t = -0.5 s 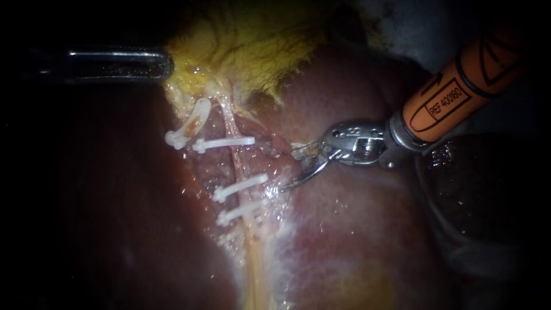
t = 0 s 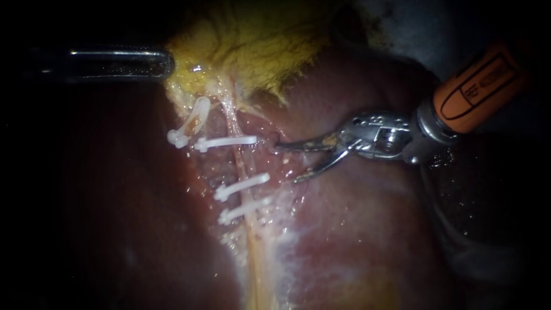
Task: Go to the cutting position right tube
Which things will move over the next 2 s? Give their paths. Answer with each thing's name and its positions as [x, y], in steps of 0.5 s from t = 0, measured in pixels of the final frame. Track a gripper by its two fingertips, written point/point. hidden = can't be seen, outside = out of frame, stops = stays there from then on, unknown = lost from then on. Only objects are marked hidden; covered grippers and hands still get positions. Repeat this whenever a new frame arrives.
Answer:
right gripper: [275, 146]/[294, 182] [266, 151]/[282, 181] [243, 154]/[254, 182] [221, 158]/[236, 185] [203, 161]/[224, 188]

